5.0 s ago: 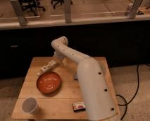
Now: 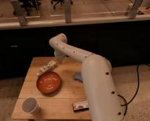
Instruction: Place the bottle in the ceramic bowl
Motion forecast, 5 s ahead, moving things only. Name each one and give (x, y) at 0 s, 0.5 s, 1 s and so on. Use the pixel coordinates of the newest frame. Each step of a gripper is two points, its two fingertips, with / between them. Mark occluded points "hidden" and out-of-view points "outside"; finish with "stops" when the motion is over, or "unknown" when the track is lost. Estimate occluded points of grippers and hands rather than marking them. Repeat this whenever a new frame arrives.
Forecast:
plastic bottle with white label: (48, 68) (48, 68) (48, 68) (48, 68) (48, 68) (48, 68) (48, 68) (50, 67) (51, 65) stops
robot's right gripper: (66, 68)/(55, 63) (66, 68)/(56, 63) (65, 67)/(53, 62) (64, 66)/(53, 62) (64, 66)/(52, 62) (64, 67)/(53, 62) (62, 66)/(56, 64) (61, 64)/(60, 64) (63, 64)/(59, 63) (65, 65)/(55, 61) (65, 65)/(54, 61)

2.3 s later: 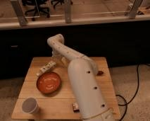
plastic bottle with white label: (48, 68) (48, 68) (49, 67) (51, 66) stops
robot's right gripper: (64, 67)/(52, 62) (63, 67)/(54, 63) (61, 65)/(58, 64) (61, 64)/(60, 63) (64, 65)/(56, 62) (66, 65)/(54, 60) (65, 65)/(53, 60) (64, 65)/(52, 61) (63, 66)/(52, 62) (64, 66)/(52, 63) (61, 66)/(55, 64)

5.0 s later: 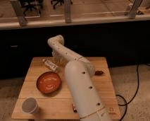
robot's right gripper: (61, 66)/(55, 64) (64, 66)/(52, 62) (64, 66)/(52, 62) (64, 65)/(52, 62) (64, 65)/(51, 62) (63, 65)/(50, 63) (62, 66)/(49, 64) (60, 67)/(47, 67) (60, 67)/(46, 69) (59, 67)/(46, 70) (57, 69)/(49, 70)

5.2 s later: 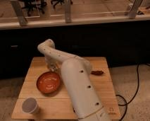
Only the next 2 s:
robot's right gripper: (55, 69)/(51, 70) (54, 68)/(53, 69) (54, 68)/(53, 68) stops

